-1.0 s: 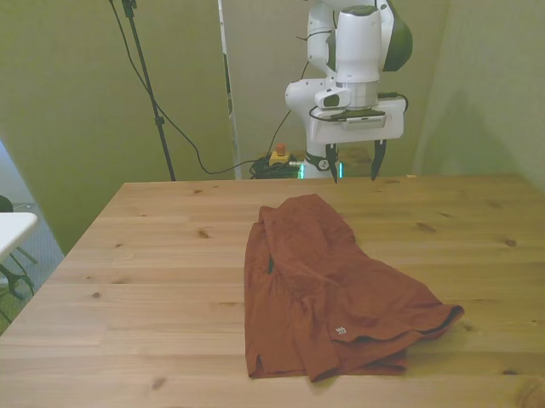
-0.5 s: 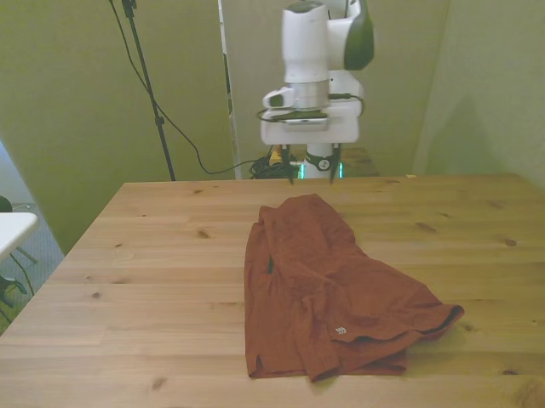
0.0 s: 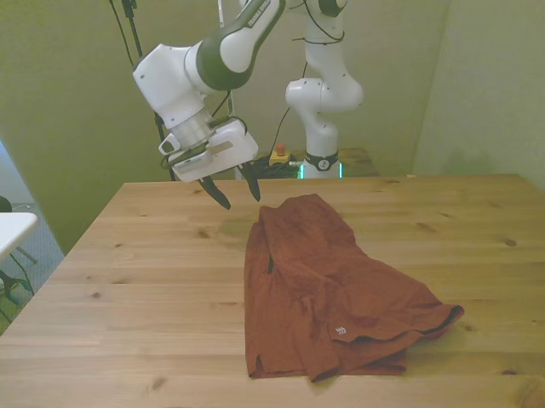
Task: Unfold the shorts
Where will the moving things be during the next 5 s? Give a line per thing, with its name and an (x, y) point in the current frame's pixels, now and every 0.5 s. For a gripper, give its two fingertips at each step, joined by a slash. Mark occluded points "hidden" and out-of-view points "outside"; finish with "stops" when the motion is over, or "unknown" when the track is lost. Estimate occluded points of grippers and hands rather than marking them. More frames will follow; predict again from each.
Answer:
rust-orange shorts: (328, 295) (328, 295) (328, 295) (329, 295) (331, 295) (333, 296) (333, 294) (335, 294) (338, 293) stops
gripper: (229, 205)/(257, 197) (255, 218)/(281, 204) (260, 224)/(286, 211) (270, 229)/(296, 214) (274, 228)/(293, 217) (278, 224)/(287, 218) (296, 203)/(297, 203) (354, 181)/(354, 181) (387, 177)/(387, 177) (398, 173)/(406, 166) (290, 220)/(320, 206)

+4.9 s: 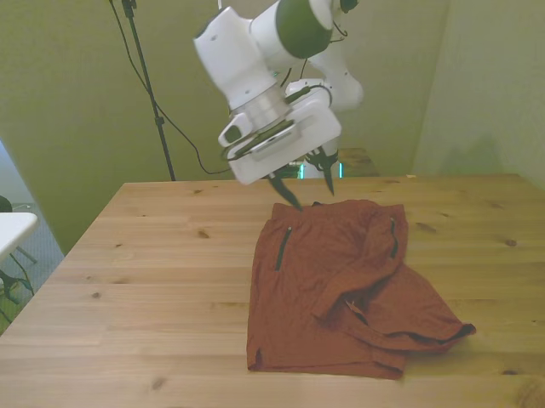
rust-orange shorts: (342, 292) (342, 292) (342, 292) (343, 293) (344, 293) (344, 293) (345, 293) (368, 303) (395, 318) stops
gripper: (302, 207)/(327, 195) (289, 267)/(323, 252) (307, 287)/(341, 276) (341, 307)/(380, 296) (348, 305)/(377, 296) (353, 299)/(366, 294) (374, 294)/(374, 294) (510, 316)/(510, 316) outside outside (390, 244)/(447, 227)

